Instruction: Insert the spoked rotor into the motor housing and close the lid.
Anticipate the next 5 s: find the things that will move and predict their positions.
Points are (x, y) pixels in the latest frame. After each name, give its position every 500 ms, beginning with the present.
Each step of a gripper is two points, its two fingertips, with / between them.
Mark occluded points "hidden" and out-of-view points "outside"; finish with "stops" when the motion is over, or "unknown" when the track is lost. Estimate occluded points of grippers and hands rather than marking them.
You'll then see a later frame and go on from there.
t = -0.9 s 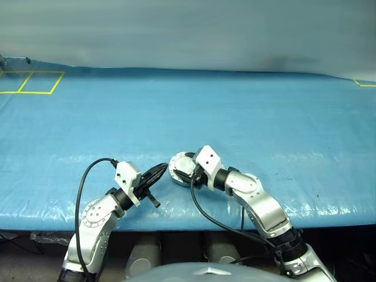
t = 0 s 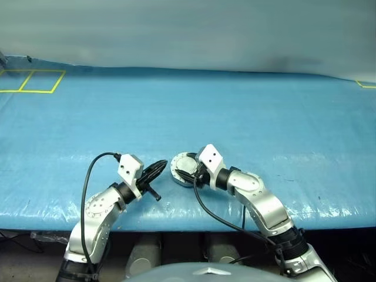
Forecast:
left gripper: (166, 160)/(167, 161) (171, 158)/(173, 160) (174, 158)/(176, 160) (177, 159)/(179, 161) (179, 159)/(181, 161) (180, 159)/(182, 161) (179, 159)/(181, 160) (179, 159)/(181, 160) (178, 160)/(180, 160) (177, 161)/(179, 160) (167, 139)/(168, 137)
right gripper: (175, 170)/(186, 155) (174, 170)/(186, 155) (176, 171)/(188, 156) (188, 178)/(202, 164) (199, 185)/(216, 173) (199, 184)/(194, 175) (195, 183)/(190, 170) (195, 184)/(192, 169) (193, 185)/(191, 179) (193, 184)/(192, 179) (196, 181)/(194, 175)

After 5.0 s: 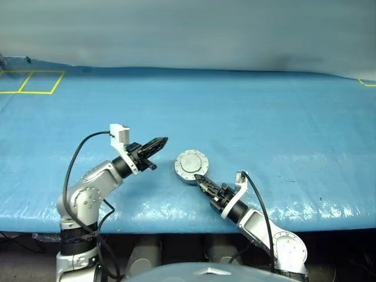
round silver lid: (192, 164) (199, 139) (192, 135) (177, 137) (171, 147) (167, 145) (157, 139) (146, 123) (146, 110) stops
silver motor housing: (192, 168) (199, 140) (192, 136) (177, 139) (171, 149) (167, 148) (157, 141) (146, 126) (146, 112) (148, 112) (148, 115)
left gripper: (167, 139)/(168, 137) (164, 150)/(164, 147) (171, 155)/(170, 140) (173, 154)/(170, 139) (172, 154)/(172, 140) (168, 152)/(168, 140) (158, 145)/(158, 134) (145, 128)/(147, 118) (142, 112)/(151, 106) (140, 116)/(157, 116) (136, 133)/(156, 139)
right gripper: (196, 181)/(194, 175) (203, 155)/(201, 150) (196, 150)/(194, 145) (184, 155)/(182, 149) (178, 164)/(176, 159) (181, 164)/(178, 158) (182, 167)/(186, 160) (184, 167)/(204, 157) (188, 168)/(209, 157) (190, 169)/(211, 159) (196, 169)/(218, 158)

